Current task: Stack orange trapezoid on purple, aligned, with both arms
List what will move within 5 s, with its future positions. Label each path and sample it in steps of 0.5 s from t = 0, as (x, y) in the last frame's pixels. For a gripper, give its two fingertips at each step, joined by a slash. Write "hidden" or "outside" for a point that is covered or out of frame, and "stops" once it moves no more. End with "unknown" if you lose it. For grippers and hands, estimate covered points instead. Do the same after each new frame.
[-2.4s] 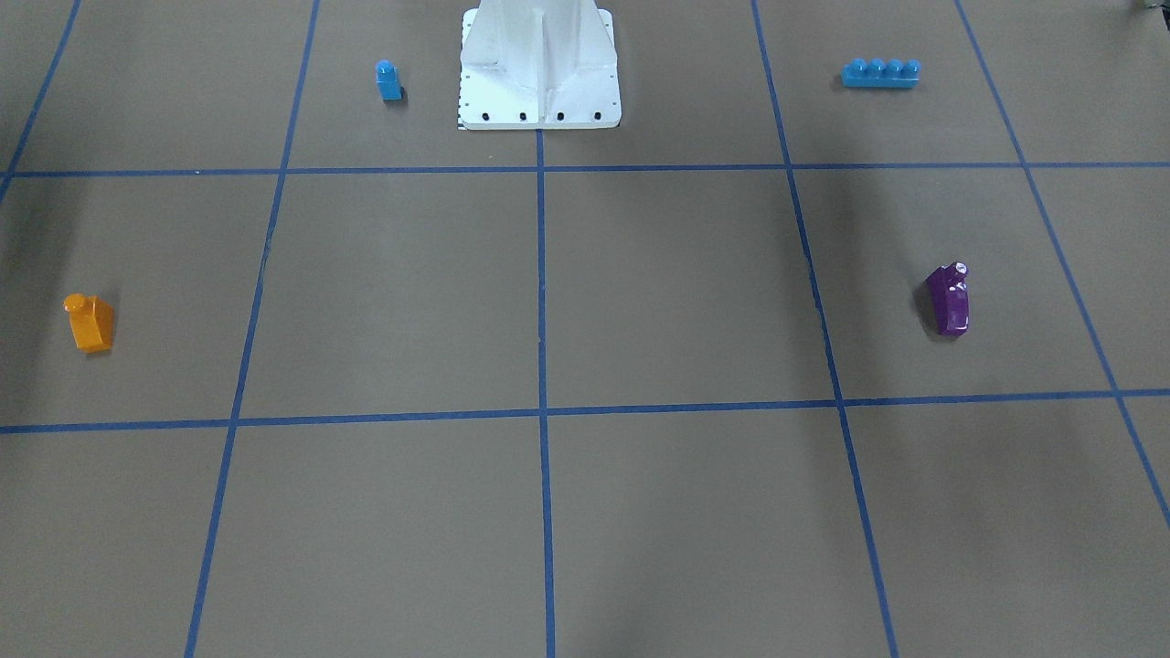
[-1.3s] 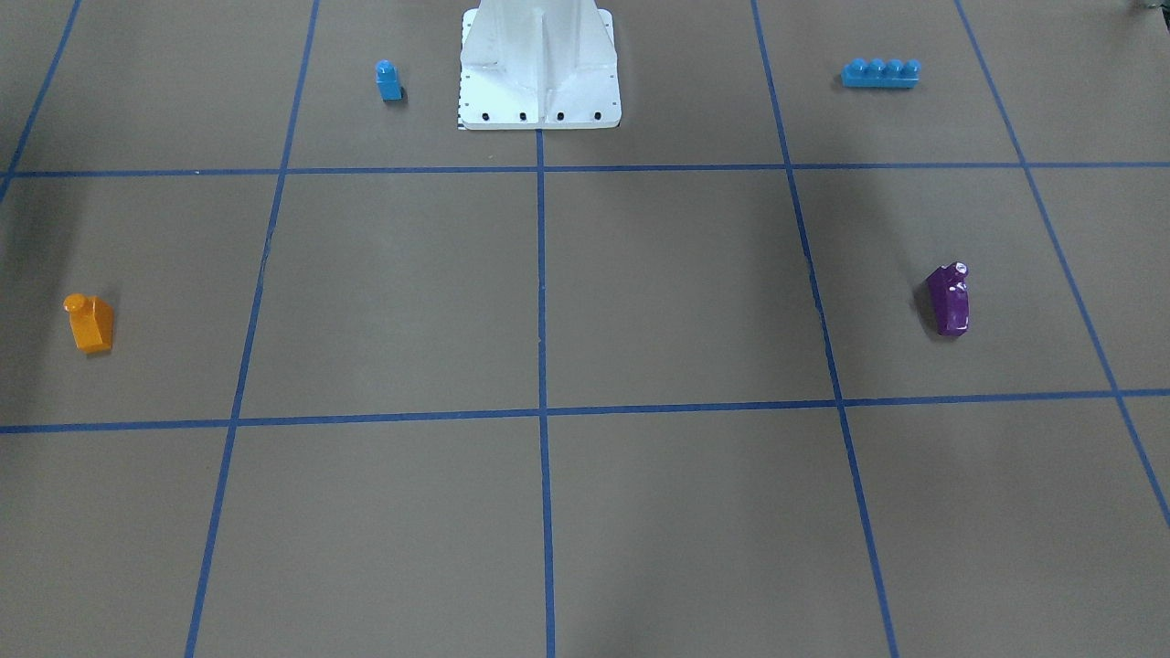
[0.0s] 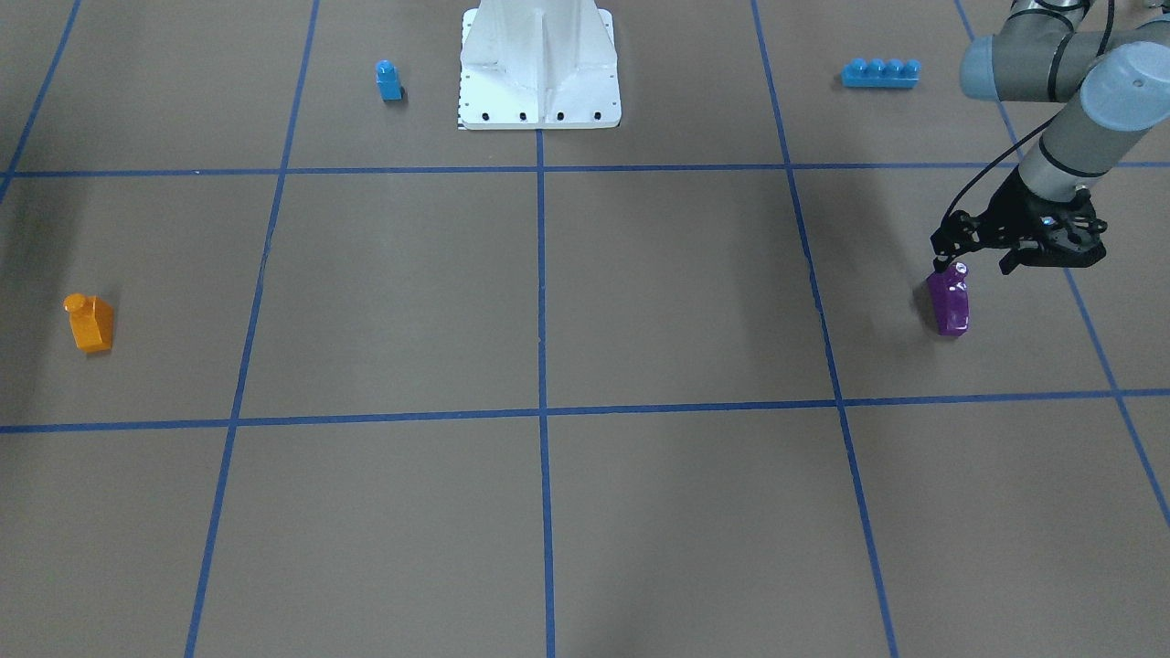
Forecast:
purple trapezoid block: (949, 300) (949, 300) (944, 298) (930, 294) (871, 296) (736, 312) (655, 325) (597, 339) (539, 352) stops
robot's left gripper: (1001, 273)/(940, 271) (979, 284)/(920, 282) (976, 288)/(923, 286) (950, 286)/(928, 285) (899, 287)/(876, 281) (732, 305)/(707, 296) (612, 332)/(589, 321) (575, 340)/(555, 329) (555, 345)/(536, 333) (556, 352)/(516, 327) (563, 351)/(504, 315)

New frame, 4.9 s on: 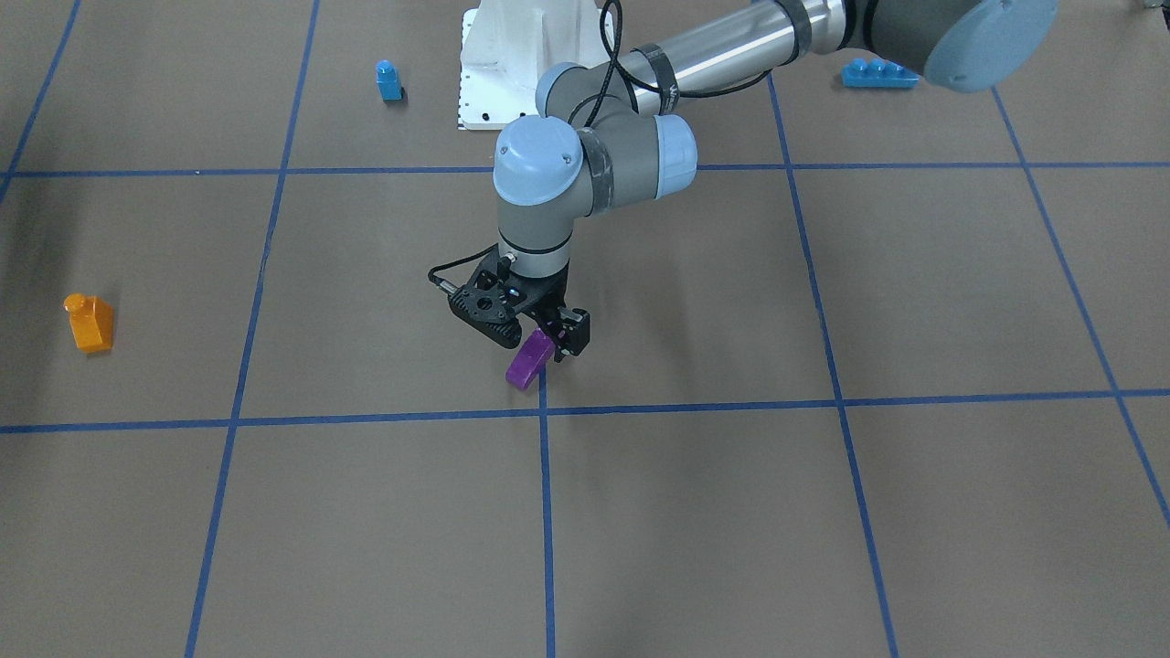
orange trapezoid block: (90, 324) (90, 324) (90, 324) (90, 324) (90, 324) (90, 324) (91, 324) (82, 327) (92, 339) (190, 346) (404, 328)
robot's left gripper: (558, 357)/(501, 321) (583, 314)/(518, 279) (651, 277)/(580, 244) (665, 272)/(594, 240) (669, 272)/(599, 239) (669, 272)/(599, 240) (669, 271)/(598, 240) (677, 273)/(606, 242) (747, 292)/(674, 260) (919, 314)/(837, 288) (1065, 322)/(976, 299)
robot's right gripper: outside outside (61, 297)/outside (110, 295)/(43, 305) (127, 301)/(60, 312) (126, 313)/(64, 322) (113, 318)/(87, 322) (101, 320)/(76, 325) (163, 350)/(136, 351) (339, 340)/(310, 334) (472, 320)/(447, 308)

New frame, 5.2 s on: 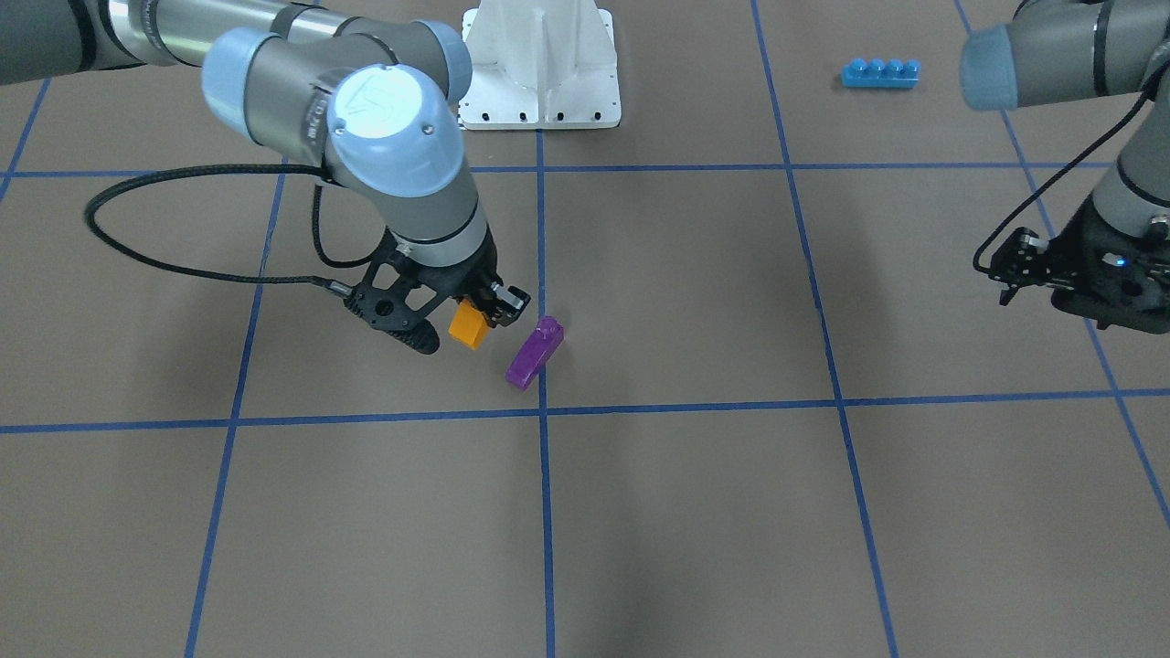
orange trapezoid block: (472, 322) (511, 318) (537, 319) (537, 326) stops
robot's left gripper: (1108, 324)/(1017, 302) outside/(1085, 303) outside/(1101, 298) stops
robot's right gripper: (504, 320)/(481, 306) (557, 320)/(537, 304) (553, 319)/(534, 303) (556, 329)/(538, 314) stops

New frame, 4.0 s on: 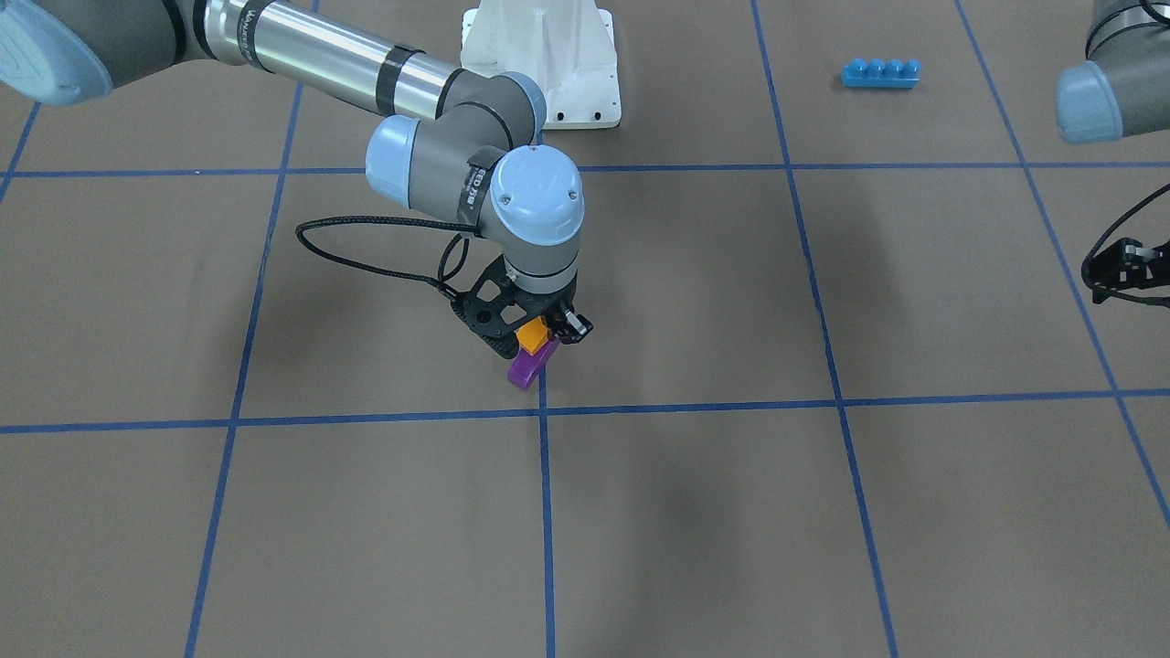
robot's left gripper: outside/(1100, 298) outside/(1101, 298) outside/(1100, 298) outside/(1100, 298) outside/(1101, 298) outside/(1111, 294) outside/(1159, 269) outside outside stops
robot's right gripper: (553, 333)/(535, 317) (554, 333)/(537, 317) (556, 334)/(538, 319) (565, 339)/(534, 314) (567, 330)/(512, 291) (385, 329)/(313, 302) (26, 353)/outside outside outside outside outside

